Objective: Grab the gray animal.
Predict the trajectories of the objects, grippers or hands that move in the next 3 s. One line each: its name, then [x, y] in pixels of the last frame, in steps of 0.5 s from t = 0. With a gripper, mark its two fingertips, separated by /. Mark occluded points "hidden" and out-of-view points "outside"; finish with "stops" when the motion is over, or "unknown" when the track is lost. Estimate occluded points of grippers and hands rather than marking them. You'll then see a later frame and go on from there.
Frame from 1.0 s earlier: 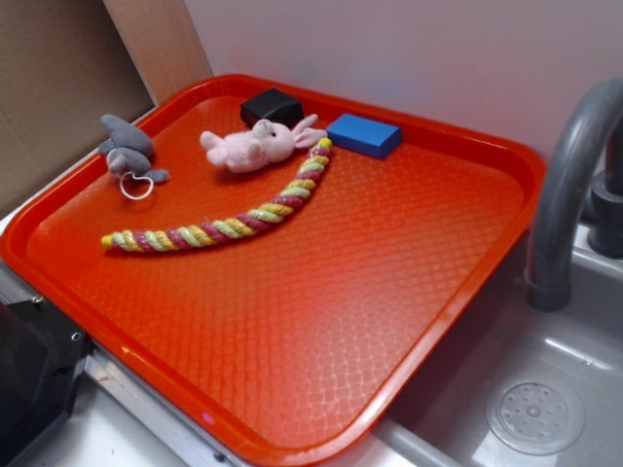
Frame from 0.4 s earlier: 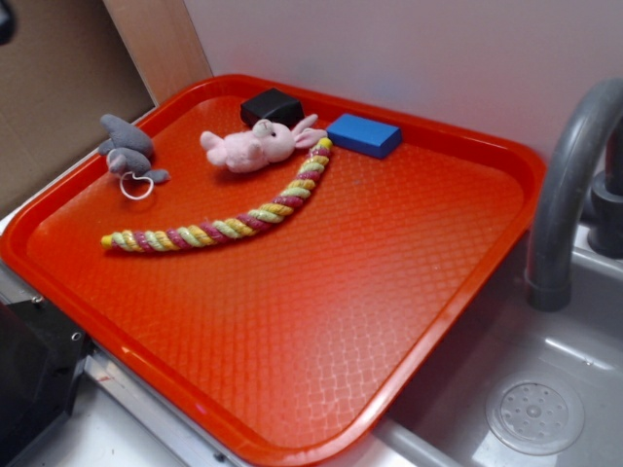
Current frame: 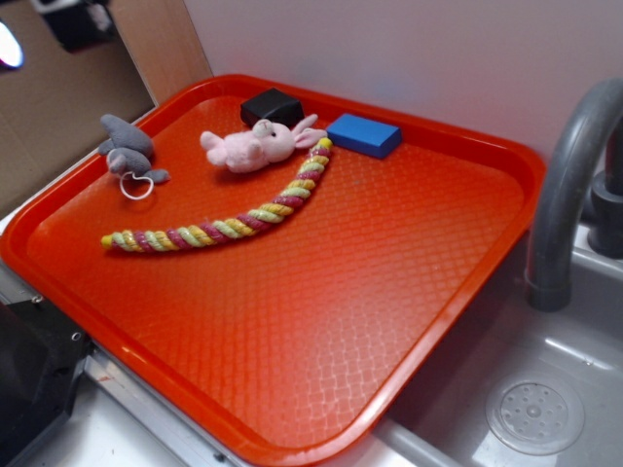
gray plush animal: [128, 150] [128, 150] [128, 150] [126, 151] [124, 160] [88, 71] [70, 34]
black robot gripper: [2, 62]/[83, 40] [51, 113]/[124, 89] [72, 147]/[141, 129] [93, 177]/[156, 162] [100, 179]/[150, 171] [70, 93]/[121, 86] [58, 56]/[111, 49]

